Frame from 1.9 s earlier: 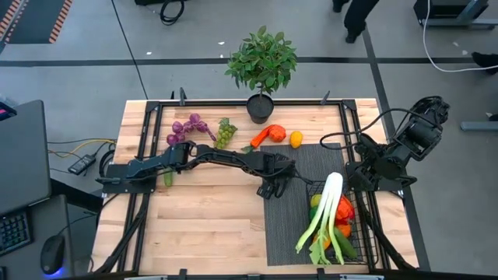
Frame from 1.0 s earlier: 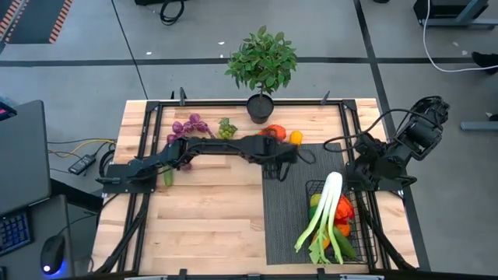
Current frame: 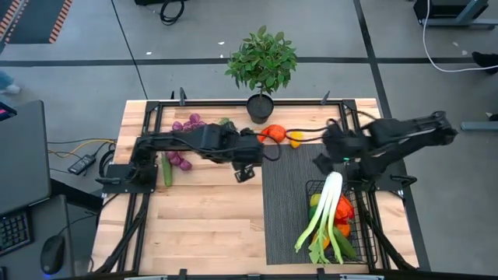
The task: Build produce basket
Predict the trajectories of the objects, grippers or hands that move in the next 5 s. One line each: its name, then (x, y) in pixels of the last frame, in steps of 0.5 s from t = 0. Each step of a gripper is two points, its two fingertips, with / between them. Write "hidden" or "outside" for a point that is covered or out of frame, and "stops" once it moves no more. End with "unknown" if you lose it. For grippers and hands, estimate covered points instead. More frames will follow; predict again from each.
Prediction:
yellow lemon: (296, 139) (296, 139) (296, 139) (296, 139) (295, 140) (296, 141) (302, 145) (315, 158) (332, 175) (350, 193) (351, 196)
robot's left gripper: (240, 145)/(245, 155) (224, 141)/(227, 148) (232, 143)/(234, 149) (230, 128)/(233, 132) (229, 121)/(232, 124) (230, 126)/(233, 130) (232, 138)/(235, 141) (232, 147)/(235, 150) (233, 146)/(235, 150) (233, 148)/(235, 152) (233, 152)/(235, 157)
robot's right gripper: (313, 161)/(326, 149) (295, 152)/(310, 145) (287, 138)/(302, 133) (288, 138)/(303, 133) (287, 140)/(301, 135) (289, 140)/(300, 136) (296, 144)/(305, 140) (311, 161)/(321, 158) (340, 185)/(352, 182) (347, 196)/(361, 191) (343, 197)/(363, 189)

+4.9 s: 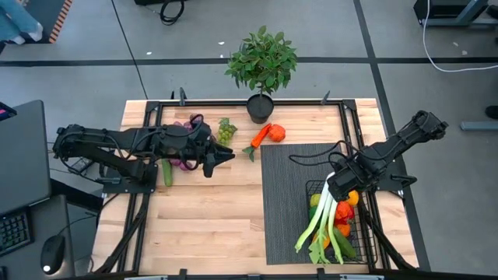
orange carrot with leaves: (259, 138) (259, 138) (259, 138) (259, 138) (259, 139) (260, 139) (261, 141) (262, 143) (296, 165) (330, 186) (359, 205)
robot's left gripper: (233, 151)/(235, 155) (229, 148)/(232, 152) (228, 146)/(230, 150) (224, 148)/(225, 152) (222, 156)/(223, 159) stops
robot's right gripper: (344, 197)/(363, 188) (312, 168)/(331, 166) (262, 152)/(277, 149) (246, 141)/(260, 148) (251, 135)/(264, 143) (257, 134)/(270, 142) (255, 139)/(267, 146) (257, 144)/(262, 146) (259, 141)/(264, 143) (303, 170)/(309, 171) (355, 212)/(362, 210)

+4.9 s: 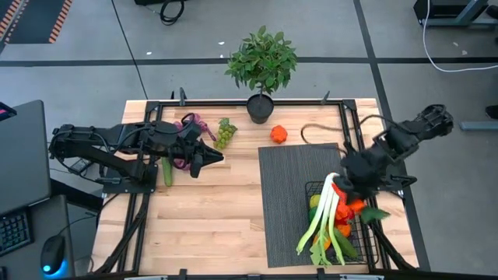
orange carrot with leaves: (357, 204) (368, 209) (362, 222) (356, 230) stops
green grape bunch: (225, 134) (225, 134) (225, 134) (225, 134) (225, 134) (225, 134) (225, 134) (224, 135) (226, 142) (235, 141) (245, 139)
robot's left gripper: (223, 155)/(223, 158) (223, 150)/(224, 152) (222, 151)/(224, 153) (183, 152)/(186, 154) (192, 143)/(199, 155) (202, 123)/(210, 134) (211, 129)/(218, 138) (219, 127)/(228, 134) (224, 143)/(232, 148) (232, 146)/(235, 149) (256, 148)/(258, 150)
robot's right gripper: (347, 205)/(354, 205) (368, 215)/(376, 213) (360, 223)/(373, 217) (345, 226)/(360, 218) (305, 209)/(318, 208) (270, 172)/(279, 174) (254, 162)/(262, 163) (253, 160)/(262, 161) (253, 163)/(262, 163) (265, 171)/(274, 168) (306, 164)/(316, 157)

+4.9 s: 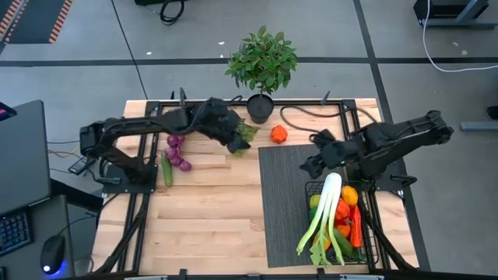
green grape bunch: (243, 138) (254, 143) (264, 147) (264, 150) (261, 141) (277, 147) (312, 179) (336, 207) (349, 223) (357, 233) (357, 233)
robot's left gripper: (247, 145)/(249, 148) (274, 150)/(275, 153) (274, 150)/(275, 152) (274, 155)/(275, 158) (270, 140)/(271, 144) (264, 144)/(262, 149) (260, 138)/(257, 142) (260, 142)/(259, 145) (257, 154)/(254, 159) (233, 136)/(231, 142) (216, 136)/(219, 140)
robot's right gripper: (300, 168)/(311, 161) (298, 145)/(306, 140) (269, 139)/(278, 133) (258, 139)/(265, 135) (267, 133)/(268, 133) (283, 132)/(283, 131) (310, 176)/(310, 176) (337, 199)/(338, 197) (343, 209)/(350, 204) (307, 177)/(318, 177) (284, 164)/(296, 157)

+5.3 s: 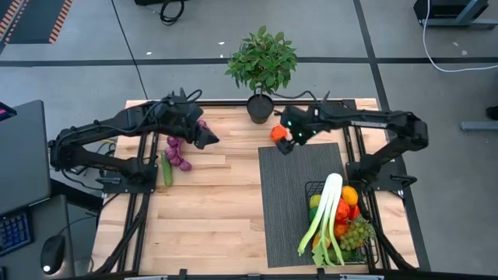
small orange pumpkin: (279, 135) (279, 135) (279, 135) (279, 135) (279, 138) (283, 146) (314, 172) (346, 197) (354, 214) (347, 224) (342, 233)
robot's left gripper: (215, 138)/(219, 141) (219, 143)/(224, 145) (219, 140)/(223, 144) (219, 137)/(222, 143) (219, 136)/(222, 143) (219, 136)/(222, 143) (220, 134)/(224, 140) (221, 133)/(224, 140) (221, 133)/(224, 140) (203, 143)/(212, 152) (172, 124)/(185, 133)
robot's right gripper: (280, 149)/(293, 141) (272, 139)/(284, 131) (273, 134)/(287, 128) (273, 132)/(287, 128) (271, 135)/(285, 131) (273, 141)/(284, 138) (288, 163)/(299, 160) (334, 194)/(347, 192) (347, 220)/(366, 214) (335, 212)/(351, 203) (299, 192)/(311, 184)

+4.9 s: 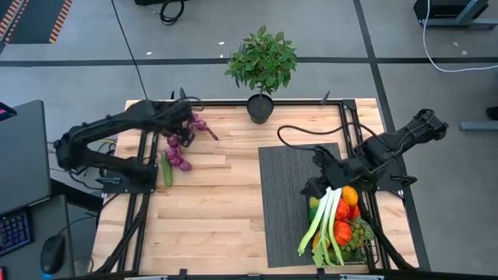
purple onion string: (185, 140) (185, 140) (184, 141) (190, 140) (225, 135) (268, 147) (284, 155) (291, 154) (298, 154) (309, 162) (316, 167)
robot's left gripper: (171, 126)/(185, 135) (179, 122)/(189, 132) (185, 128)/(192, 138) (191, 130)/(192, 132) (221, 117)/(224, 119) (265, 132)/(266, 134) (278, 137)/(280, 139) (282, 137)/(285, 138) (287, 138)/(289, 140) (279, 126)/(282, 129) (256, 113)/(260, 119)
robot's right gripper: (302, 193)/(314, 185) (297, 190)/(310, 184) (297, 188)/(311, 184) (296, 186)/(310, 180) (297, 186)/(310, 179) (318, 191)/(327, 183) (302, 168)/(306, 158) (282, 165)/(291, 154) (278, 152)/(286, 146) (285, 160)/(291, 155) (317, 193)/(324, 191)

